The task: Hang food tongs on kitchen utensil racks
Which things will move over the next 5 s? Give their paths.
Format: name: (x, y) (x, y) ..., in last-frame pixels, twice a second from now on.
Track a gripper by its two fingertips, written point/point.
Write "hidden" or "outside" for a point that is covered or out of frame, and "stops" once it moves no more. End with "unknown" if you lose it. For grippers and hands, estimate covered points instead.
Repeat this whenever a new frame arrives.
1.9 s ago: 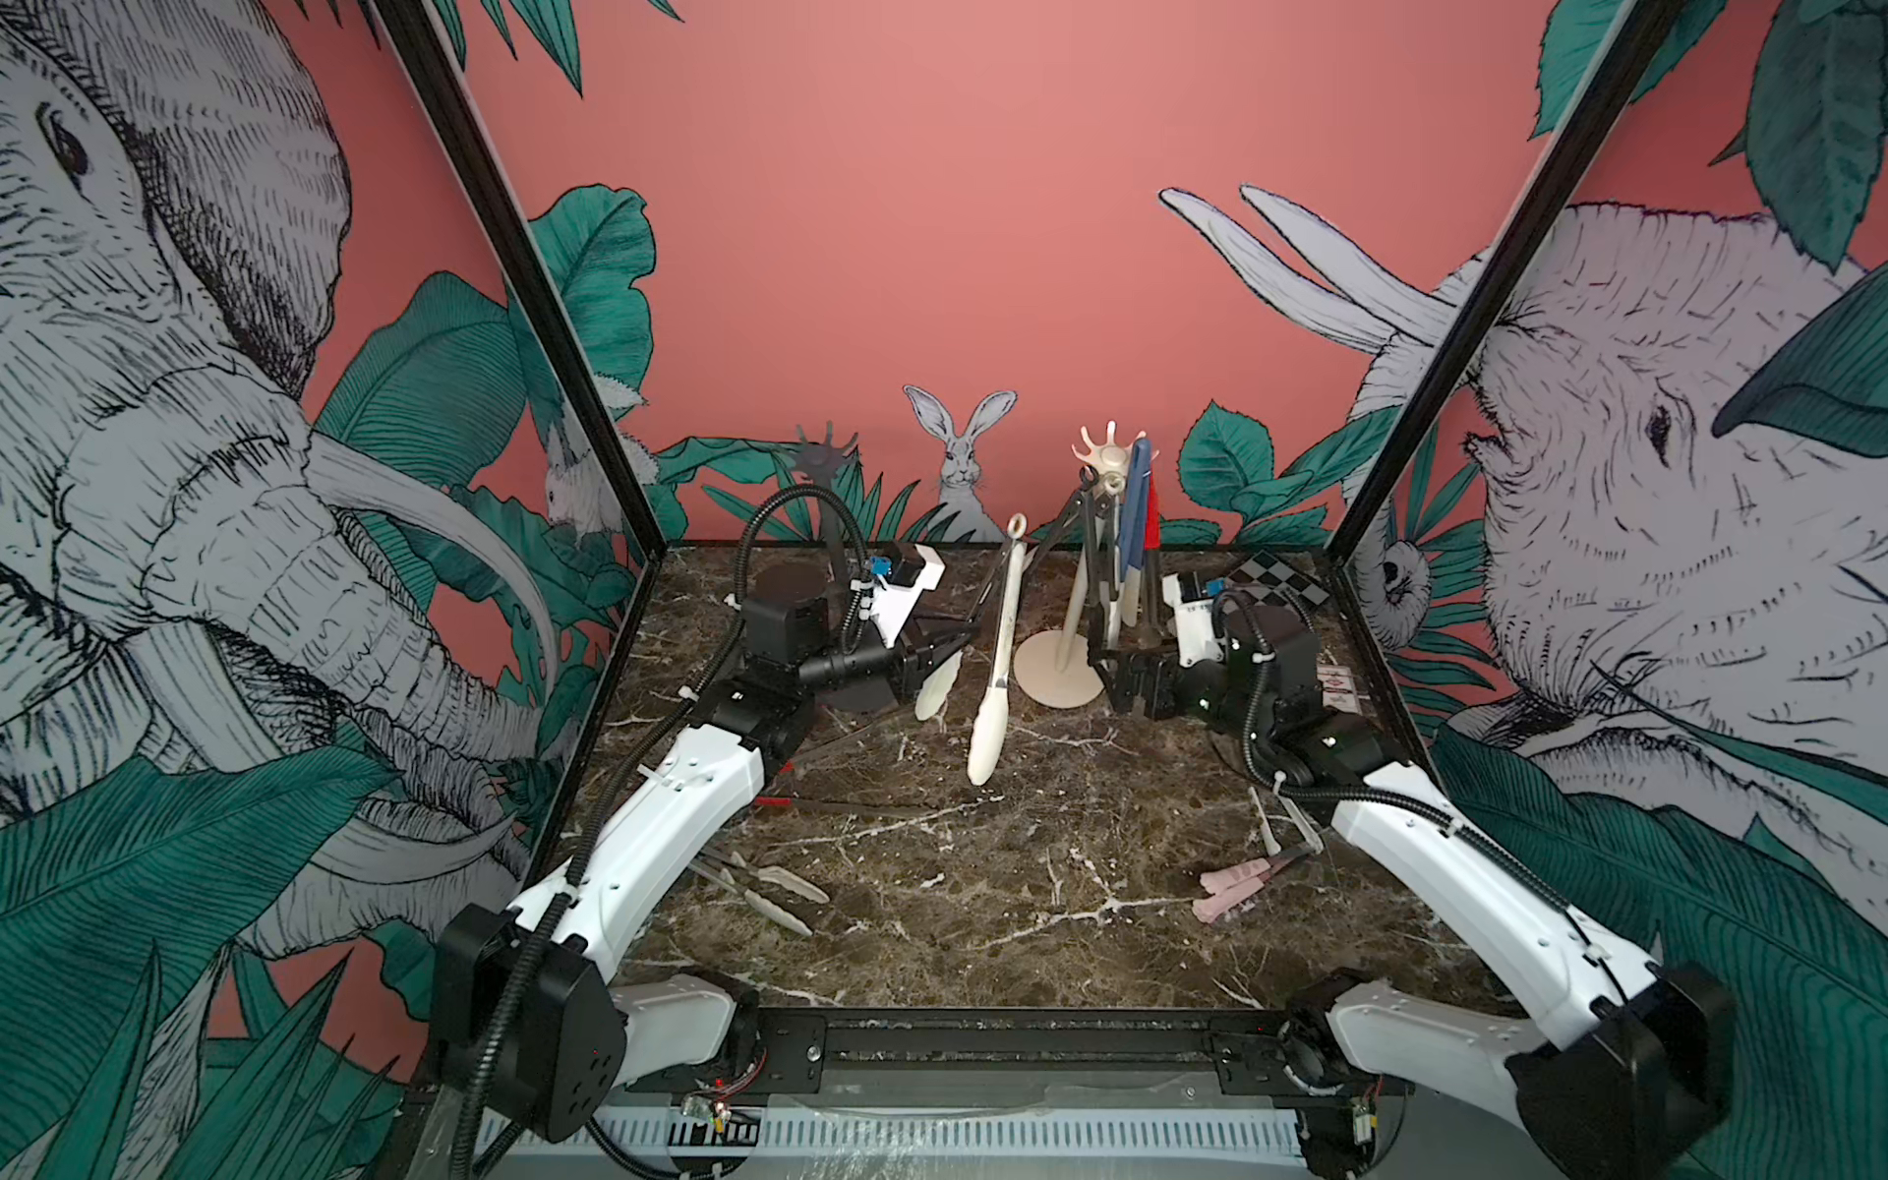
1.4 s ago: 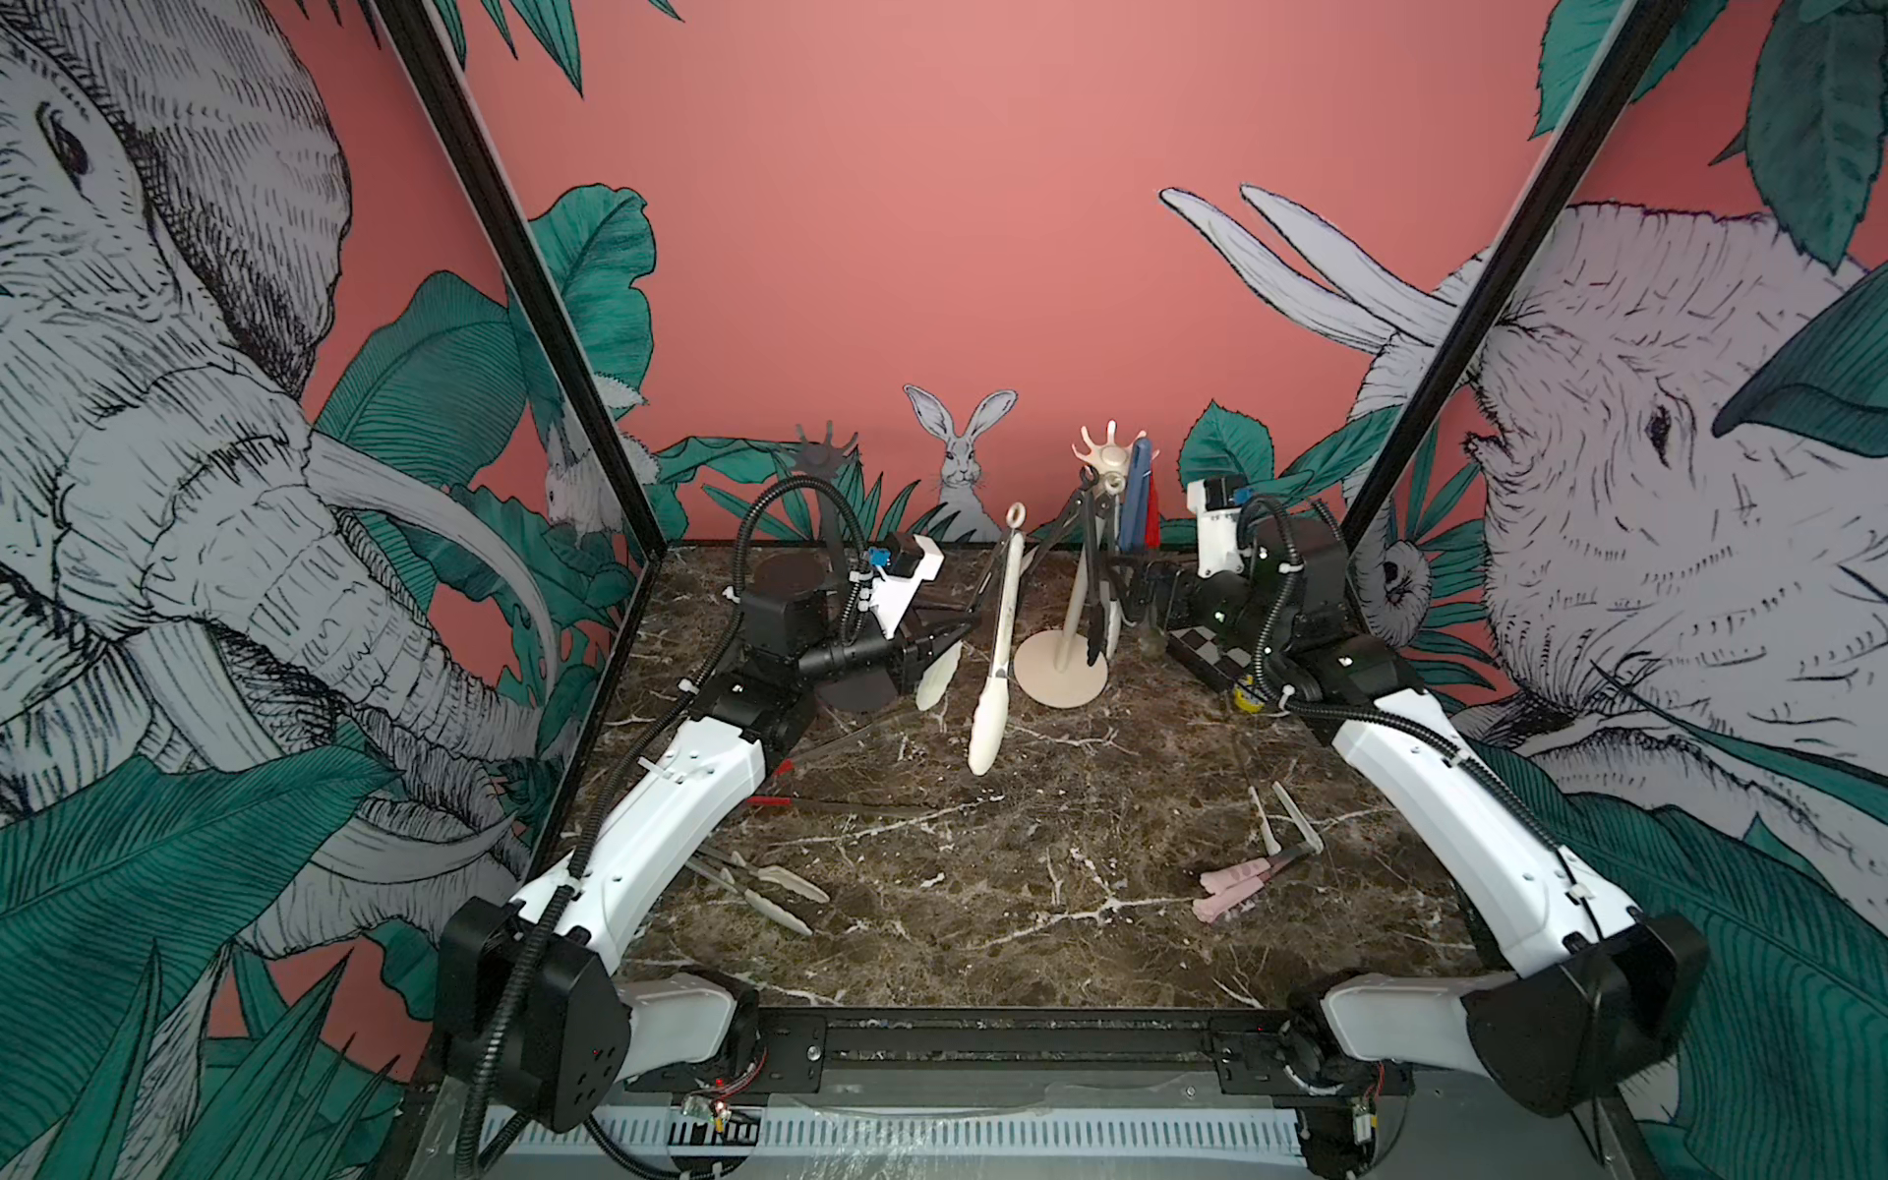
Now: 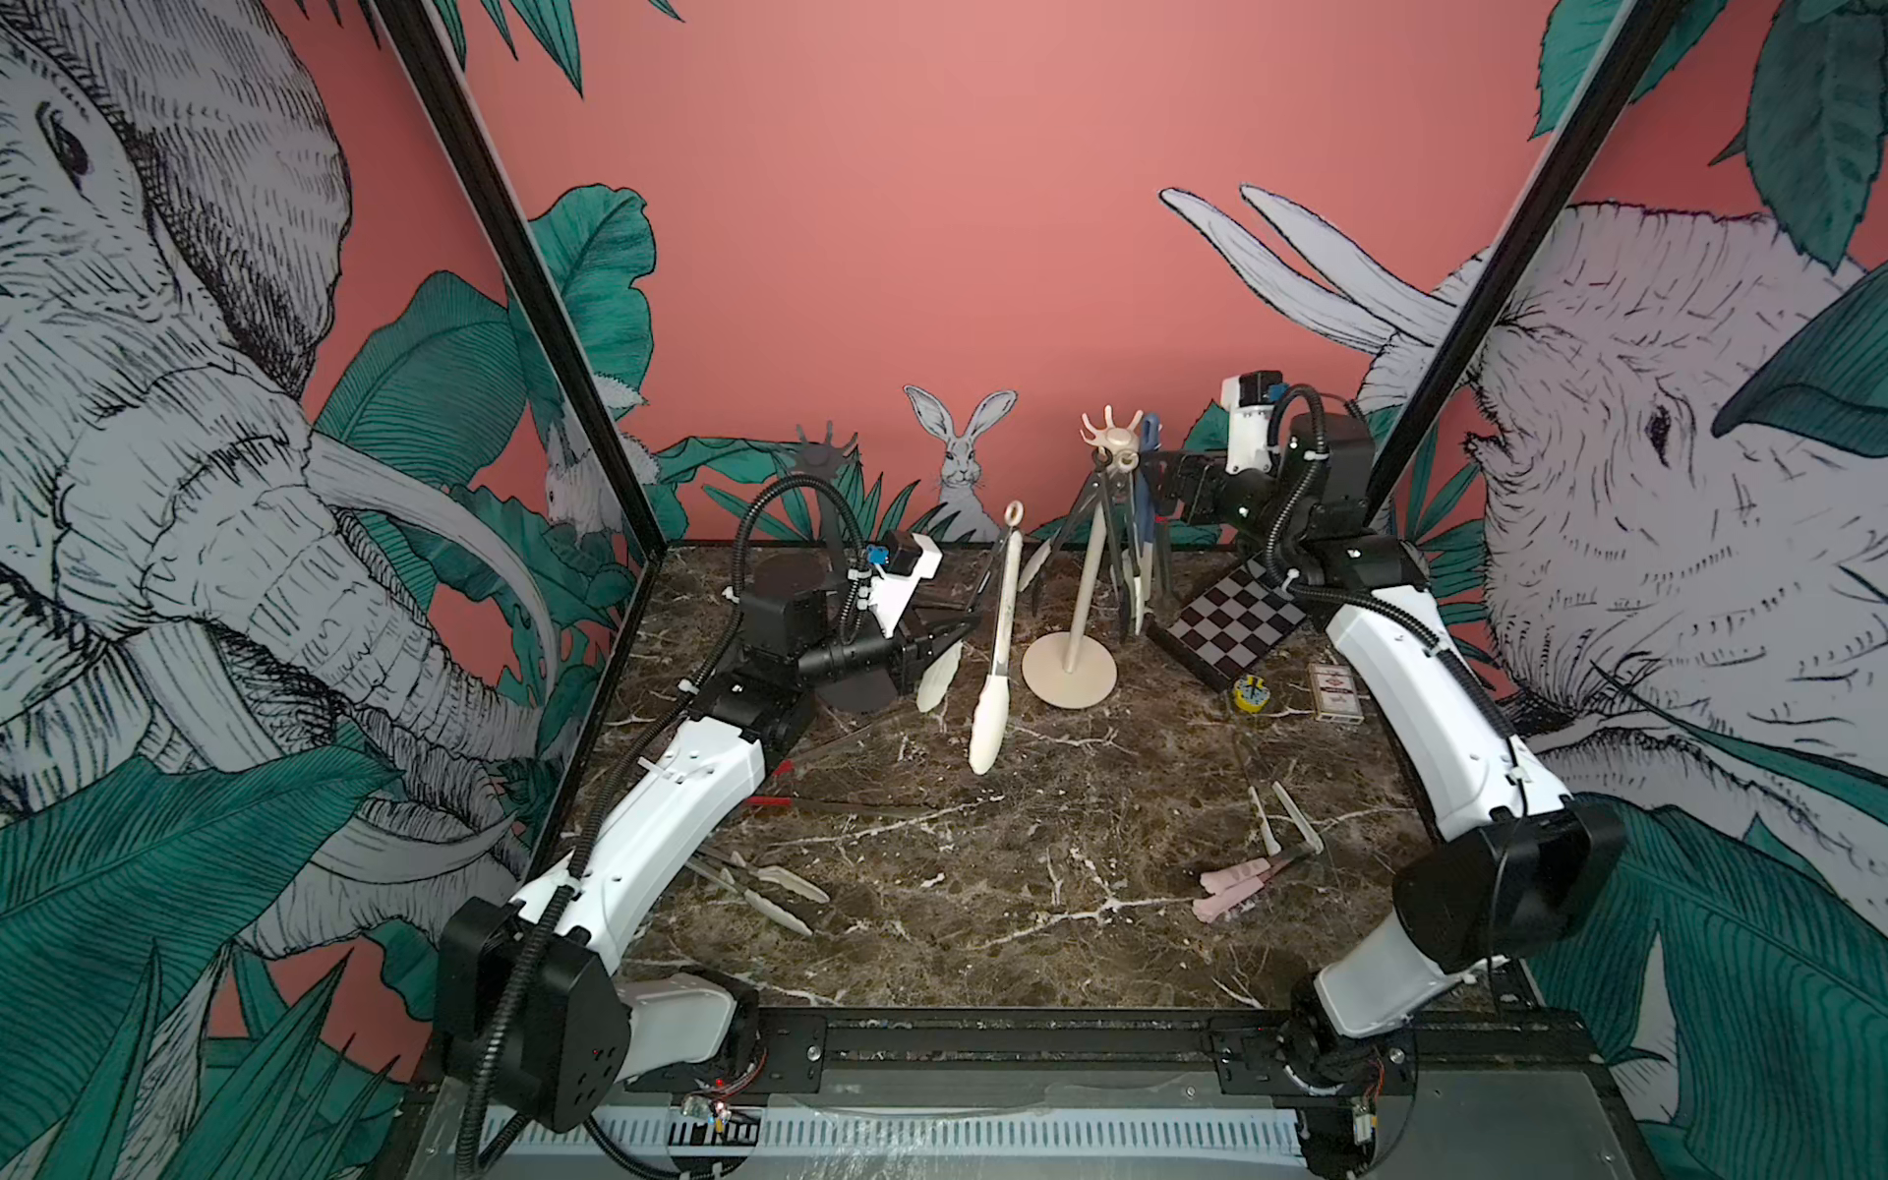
large cream tongs: (982, 646) (1005, 607) (1018, 589) (1028, 580) (1031, 581) (1033, 585) (1035, 589) (1028, 562) (1026, 553) (1030, 560) (1035, 568)
robot's left gripper: (975, 614)/(978, 618) (1001, 578)/(1004, 581) (1026, 568)/(1028, 572) (1039, 557)/(1039, 560) (1043, 559)/(1044, 561) (1049, 556)/(1050, 558) (1047, 575)/(1048, 577) (1040, 558)/(1041, 559) stops
robot's right gripper: (1142, 457)/(1197, 457) (1146, 463)/(1200, 461) (1153, 482)/(1211, 476) (1165, 501)/(1226, 489) (1171, 511)/(1233, 495) (1172, 522)/(1233, 505) (1175, 521)/(1237, 504) stops

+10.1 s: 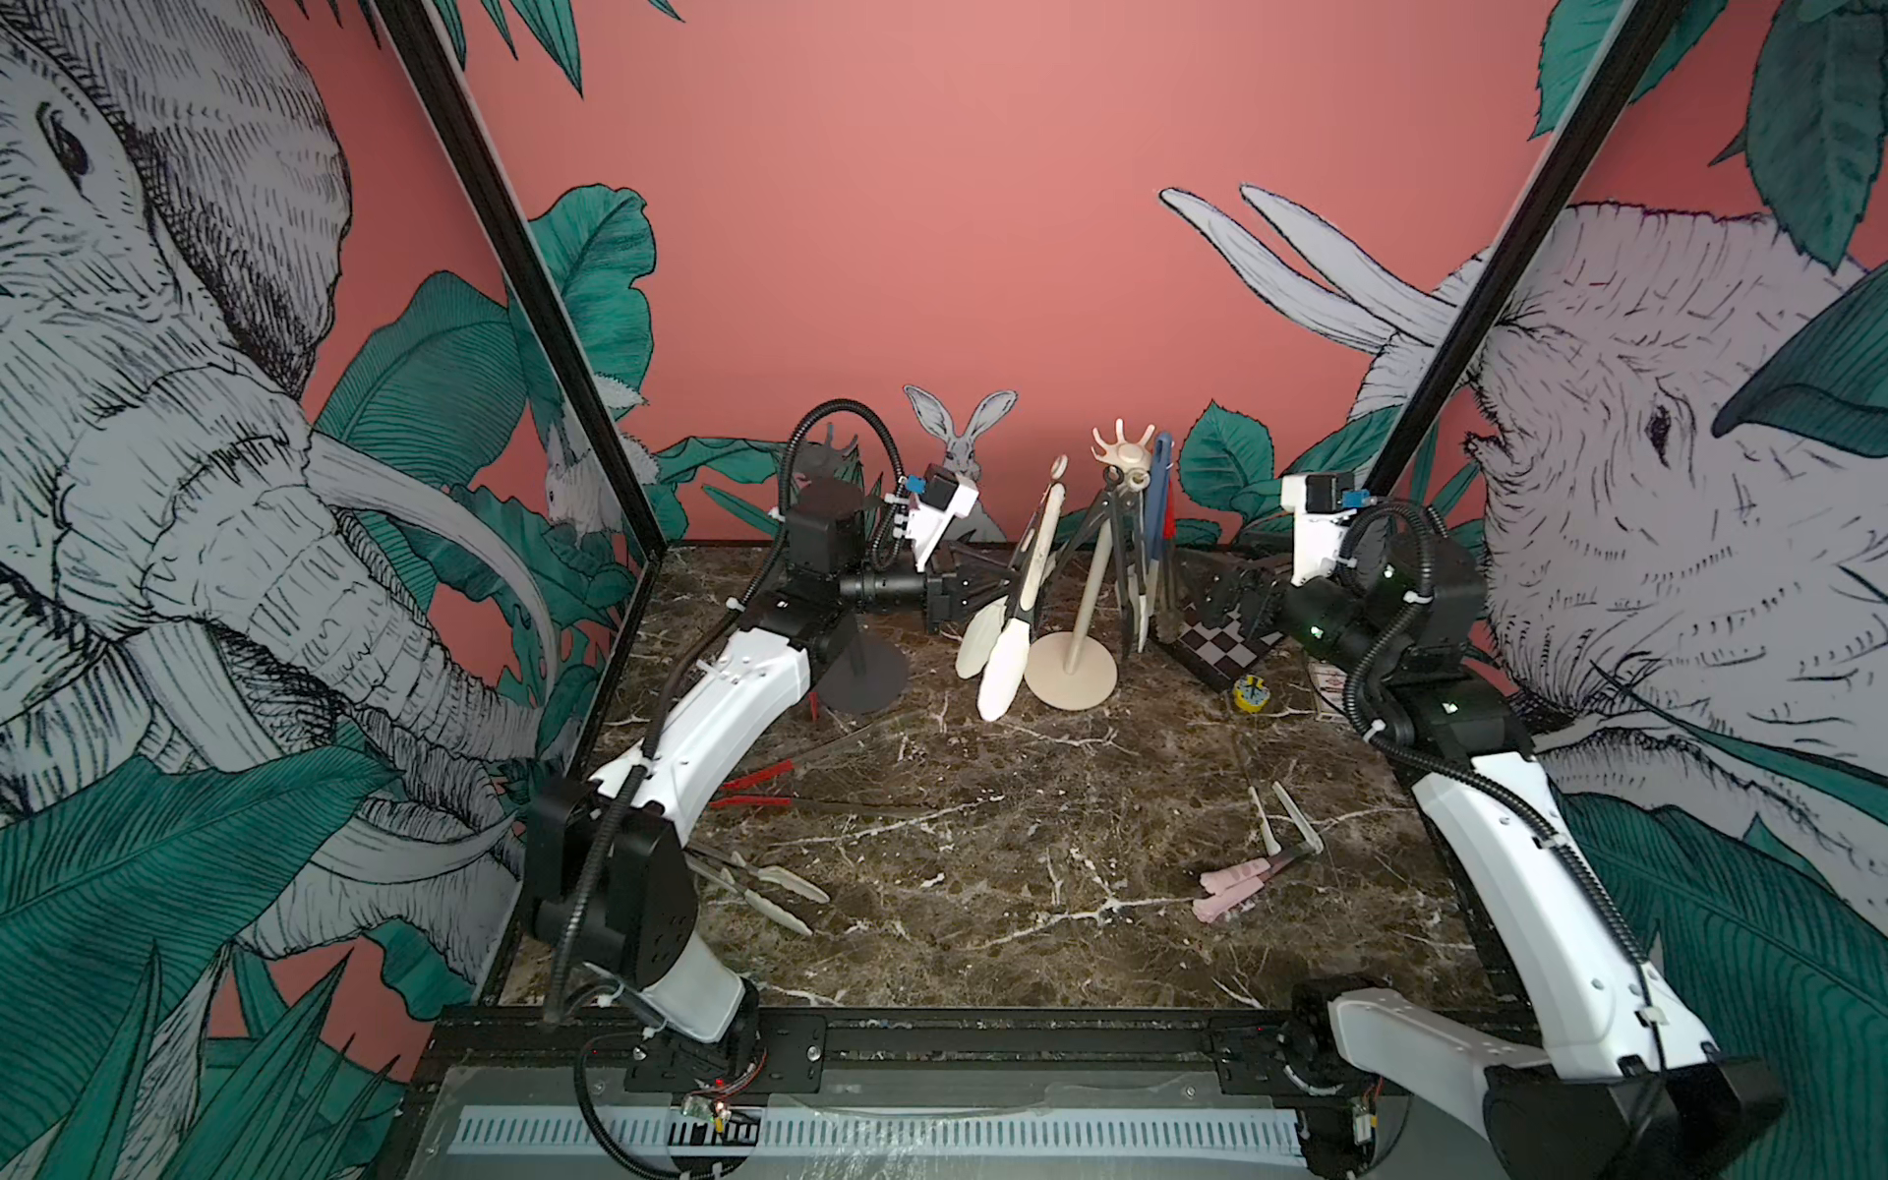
large cream tongs: (1012, 599) (1009, 612) (1025, 618) (1042, 622) (1054, 610) (1065, 598) (1064, 583) stops
robot's left gripper: (1018, 577)/(1019, 580) (991, 585)/(995, 588) (1015, 601)/(1019, 605) (1021, 594)/(1025, 598) (1033, 589)/(1038, 592) (1043, 573)/(1047, 577) (1024, 522)/(1073, 563) (976, 497)/(1047, 541) (958, 504)/(1030, 548) (943, 511)/(1014, 551) (936, 518)/(1005, 557)
robot's right gripper: (1175, 556)/(1232, 541) (1098, 588)/(1139, 574) (1072, 593)/(1105, 591) (1065, 623)/(1092, 621) (1064, 622)/(1079, 620) (1068, 607)/(1073, 606) (1067, 587)/(1073, 587) (1042, 575)/(1049, 577) (1057, 576)/(1066, 579) stops

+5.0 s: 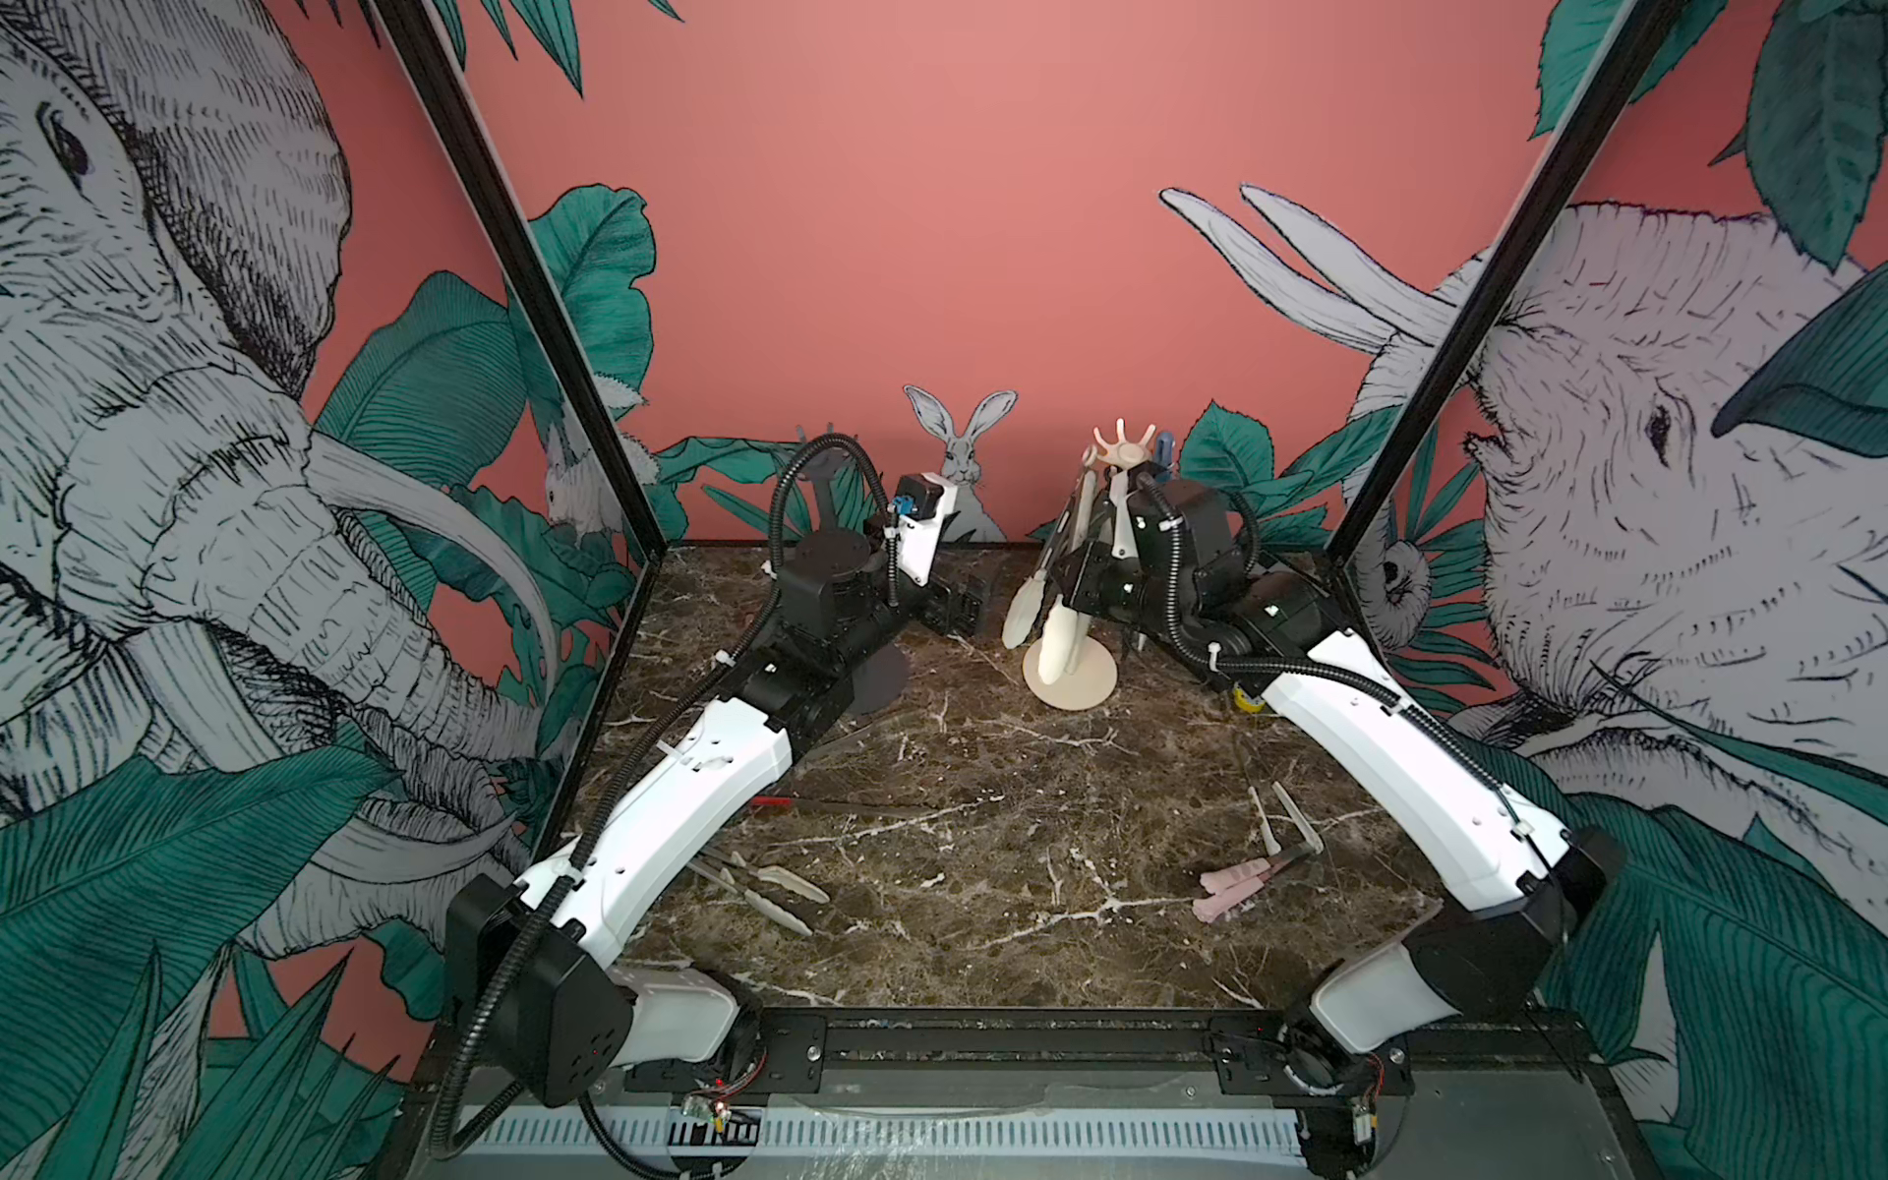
robot's left gripper: (936, 518)/(1005, 556) (930, 525)/(998, 562) (927, 528)/(995, 565) (921, 527)/(990, 564) (884, 530)/(960, 565) (828, 593)/(909, 617) (808, 677)/(887, 702) (835, 695)/(907, 724) (831, 686)/(904, 716) stops
robot's right gripper: (1056, 566)/(1065, 570) (1055, 557)/(1064, 561) (1051, 554)/(1059, 560) (1033, 545)/(1066, 573) (1090, 588)/(1137, 620) (1169, 726)/(1227, 765) (1199, 808)/(1253, 853) (1222, 855)/(1264, 899) (1221, 860)/(1249, 893) (1224, 844)/(1235, 857) (1218, 841)/(1228, 855)

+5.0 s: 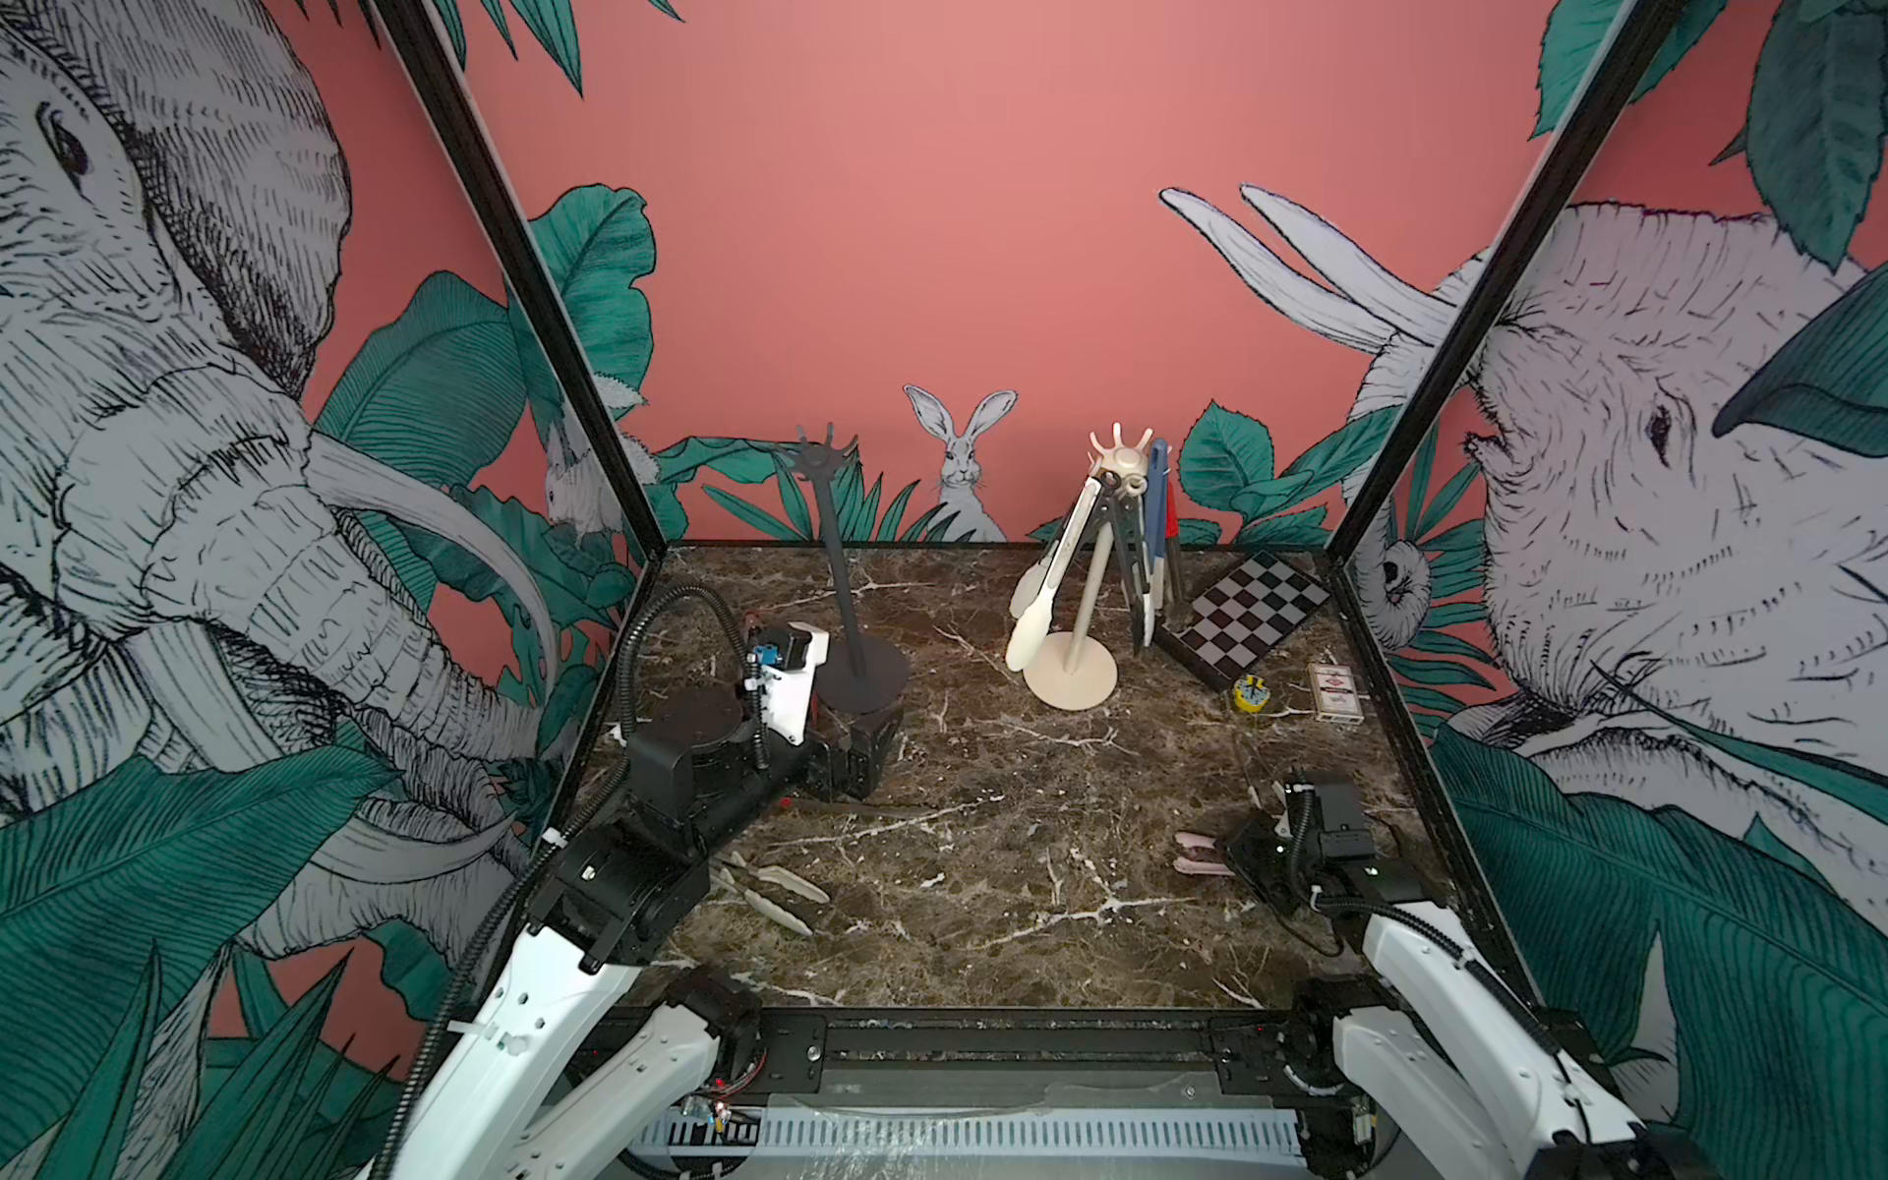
pink-tipped tongs: (1233, 858) (1242, 864) (1248, 844) (1248, 819) (1257, 746) (1227, 634) (1131, 563) (1029, 535) (943, 522) (902, 525) (871, 532)
small white-tipped steel tongs: (1283, 823) (1274, 808) (1251, 776) stops
robot's left gripper: (821, 678)/(897, 708) (820, 677)/(896, 708) (818, 676)/(895, 708) (816, 678)/(893, 711) (811, 676)/(889, 709) (795, 679)/(876, 709) (782, 691)/(864, 713) (779, 703)/(861, 721) (766, 709)/(850, 727) (761, 715)/(846, 733) (753, 721)/(839, 739)
robot's right gripper: (1218, 841)/(1228, 855) (1214, 839)/(1228, 856) (1218, 841)/(1220, 843) (1218, 820)/(1218, 820) (1226, 746)/(1226, 746) (1208, 648)/(1208, 648) (1115, 607)/(1115, 607) (1007, 579)/(1007, 578) (932, 556)/(932, 556) (876, 562)/(876, 562) (860, 570)/(860, 570)

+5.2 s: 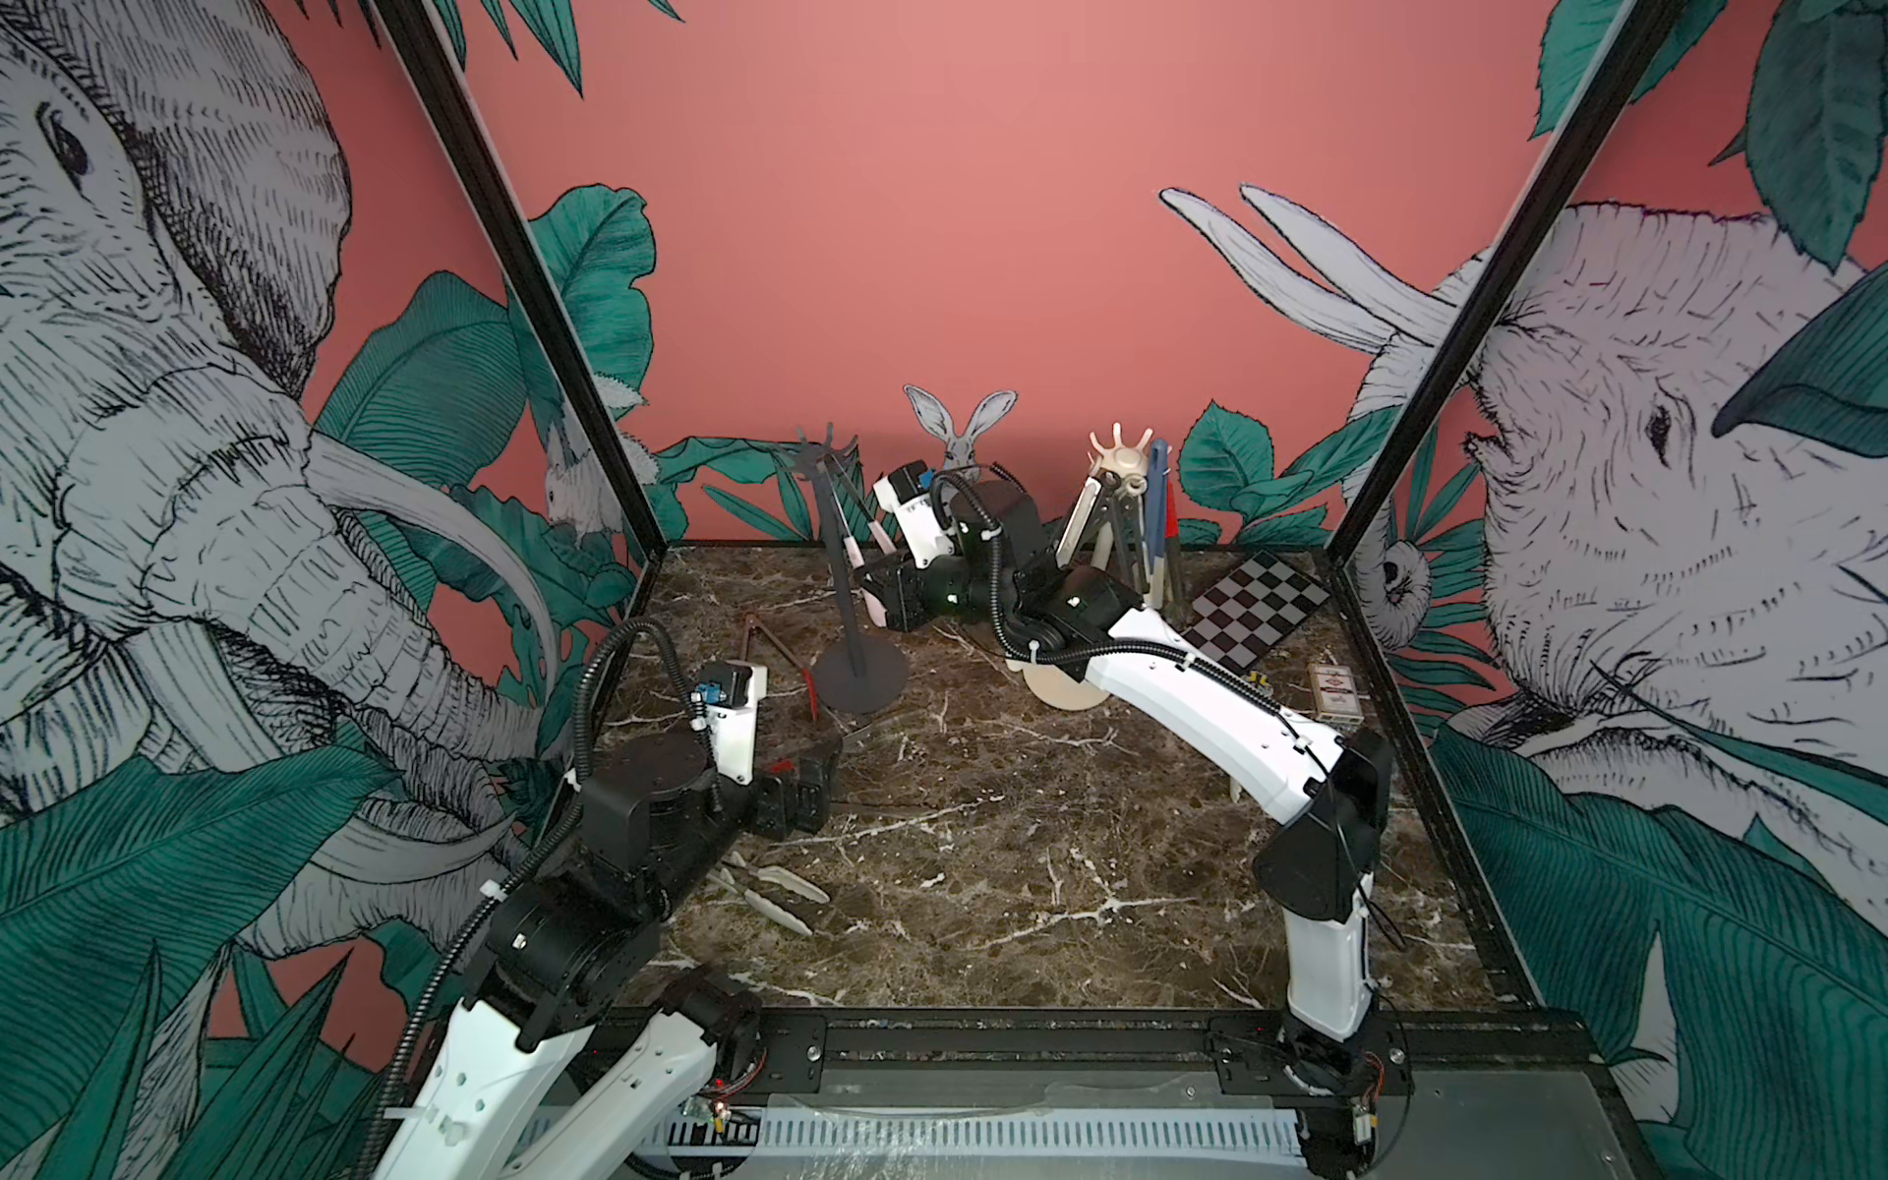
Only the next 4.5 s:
small white-tipped steel tongs: (1251, 770) (1251, 770) (1251, 770) (1251, 770) hidden hidden hidden (1260, 746) (1264, 741) (1270, 730)
robot's left gripper: (752, 722)/(838, 739) (748, 722)/(835, 740) (762, 706)/(848, 722) (775, 684)/(860, 704) (784, 678)/(868, 700) (778, 677)/(863, 701) (772, 678)/(858, 702) (776, 674)/(860, 712) (823, 680)/(894, 738) (814, 680)/(888, 734)
robot's right gripper: (855, 577)/(855, 577) (851, 586)/(861, 581) (861, 603)/(885, 594) (985, 680)/(1033, 667) (1116, 735)/(1169, 748) (1184, 765)/(1236, 786) (1227, 789)/(1262, 802) (1230, 781)/(1246, 787) (1231, 785)/(1237, 786) (1240, 770)/(1243, 771)

